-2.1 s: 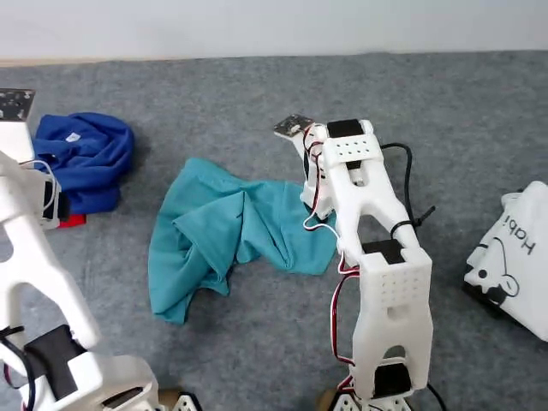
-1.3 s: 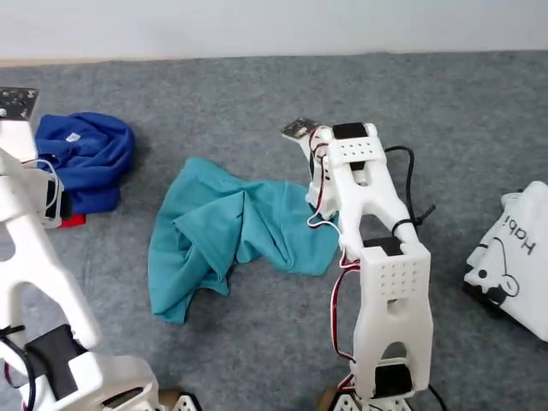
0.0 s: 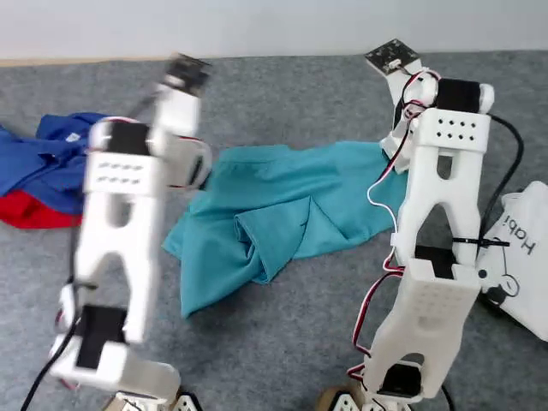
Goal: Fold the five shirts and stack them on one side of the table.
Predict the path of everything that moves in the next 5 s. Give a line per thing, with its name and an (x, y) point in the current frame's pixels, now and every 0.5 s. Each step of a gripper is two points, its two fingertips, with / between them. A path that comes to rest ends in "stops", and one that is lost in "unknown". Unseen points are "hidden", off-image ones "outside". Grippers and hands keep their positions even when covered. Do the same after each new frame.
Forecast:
teal T-shirt: (276, 215) (276, 215) (276, 216) (278, 216) (289, 218) (287, 218) (289, 219) (291, 219) (283, 200) (285, 191) (296, 194)
left gripper: (154, 188)/(184, 195) (201, 205)/(227, 214) (238, 217)/(259, 227) (240, 216)/(249, 221) (246, 224)/(261, 233) (235, 219)/(256, 230) (248, 231)/(265, 241) (257, 234)/(268, 241) (222, 179)/(231, 184) (180, 144)/(189, 149) (148, 138)/(158, 144)
right gripper: (401, 168)/(410, 168) (401, 169)/(410, 169) (401, 170)/(411, 170) (405, 171)/(415, 171) (415, 172)/(424, 172) (415, 172)/(425, 172) (411, 172)/(421, 172) (408, 171)/(418, 171) (430, 163)/(439, 164) (462, 142)/(473, 144) (492, 115)/(505, 119)

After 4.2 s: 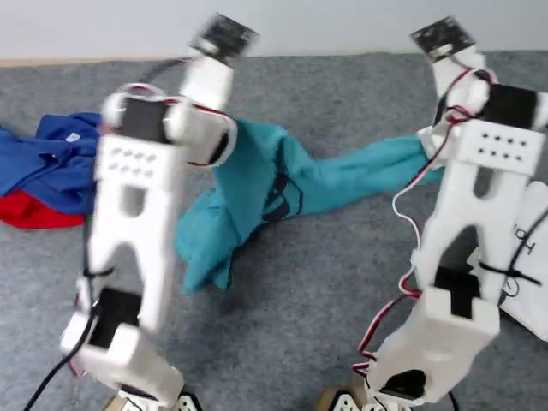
teal T-shirt: (278, 188) (290, 192) (301, 196) (312, 201) (323, 215) (334, 229) (340, 244) (329, 266) (334, 291) (330, 289) (336, 285)
left gripper: (199, 147)/(208, 152) (167, 141)/(177, 147) (135, 136)/(146, 142) (110, 137)/(121, 145) (114, 169)/(124, 176) (117, 200)/(126, 207) (125, 230)/(136, 238) (149, 252)/(174, 272) (161, 246)/(195, 283) (193, 232)/(235, 267) (240, 216)/(271, 235)
right gripper: (444, 158)/(454, 159) (474, 131)/(486, 134) (505, 105)/(517, 109) (530, 86)/(543, 91) (536, 98)/(545, 104) (541, 110)/(546, 117) (531, 122)/(534, 127) (460, 132)/(469, 125) (411, 195)/(420, 190) (402, 204)/(412, 199) (414, 204)/(424, 199)

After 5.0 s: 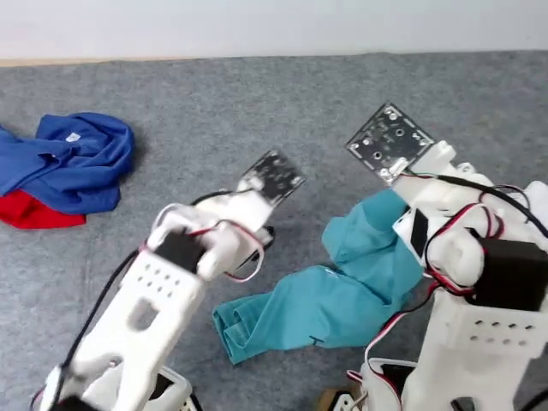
teal T-shirt: (336, 285) (337, 286) (339, 286) (340, 286) (335, 282) (331, 279) (325, 264) (320, 242) (317, 222) (307, 237) (307, 260)
left gripper: (240, 216)/(271, 235) (263, 237)/(286, 254) (286, 259)/(302, 274) (302, 272)/(313, 286) (294, 256)/(304, 267) (286, 239)/(294, 247) (255, 204)/(263, 211) (208, 157)/(218, 164) (130, 106)/(144, 112) (61, 120)/(78, 126) (46, 158)/(64, 165)
right gripper: (414, 204)/(424, 199) (424, 206)/(434, 202) (434, 209)/(443, 205) (442, 211)/(451, 207) (442, 211)/(451, 207) (442, 211)/(451, 207) (460, 184)/(469, 179) (489, 138)/(500, 132) (530, 160)/(533, 166) outside outside

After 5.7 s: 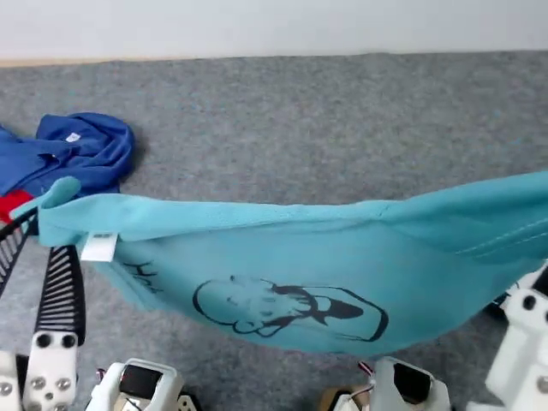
teal T-shirt: (313, 265) (313, 259) (310, 241) (303, 238) (300, 222) (300, 213) (301, 203) (302, 208) (305, 231) (309, 238) (312, 243)
left gripper: (41, 207)/(58, 213) (84, 194)/(99, 201) (147, 177)/(156, 183) (170, 139)/(178, 145) (171, 116)/(179, 122) (177, 115)/(185, 120) (182, 114)/(192, 118) (190, 132)/(199, 136) (196, 176)/(205, 179) (193, 209)/(202, 213) (194, 231)/(203, 234)
right gripper: outside outside (496, 116)/(508, 107) (428, 120)/(438, 114) (405, 109)/(414, 106) (405, 97)/(414, 94) (405, 85)/(414, 83) (406, 95)/(416, 94) (410, 134)/(419, 135) (414, 170)/(423, 171) (409, 232)/(419, 234)

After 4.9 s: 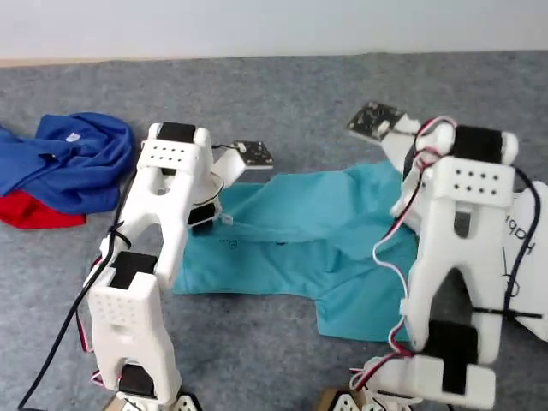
teal T-shirt: (313, 242) (312, 247) (312, 250) stops
left gripper: (192, 229)/(200, 231) (203, 242)/(211, 245) (198, 247)/(207, 250) (190, 247)/(204, 252) (181, 242)/(205, 248) (193, 238)/(215, 244) (195, 255)/(208, 259) (188, 277)/(198, 281) (192, 254)/(201, 258) (186, 287)/(195, 290) (168, 287)/(178, 291)
right gripper: (410, 224)/(420, 226) (405, 264)/(414, 265) (402, 288)/(412, 291) (404, 300)/(420, 305) (411, 294)/(436, 302) (409, 297)/(434, 306) stops

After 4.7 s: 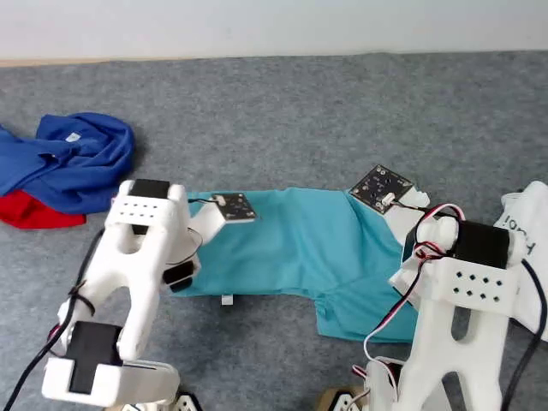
left gripper: (170, 287)/(179, 290) (167, 288)/(176, 291) (164, 288)/(174, 292) (165, 251)/(184, 256) (171, 211)/(199, 217) (189, 217)/(208, 221) (200, 214)/(211, 218) (197, 202)/(213, 206) (227, 213)/(246, 220) (299, 253)/(308, 269) (371, 294)/(370, 317)
right gripper: (408, 298)/(434, 307) (404, 294)/(432, 299) (399, 289)/(429, 291) (393, 264)/(424, 263) (383, 229)/(415, 225) (380, 210)/(405, 207) (392, 196)/(408, 195) (402, 182)/(420, 183) (421, 186)/(446, 189) (466, 209)/(491, 215) (511, 232)/(535, 242)

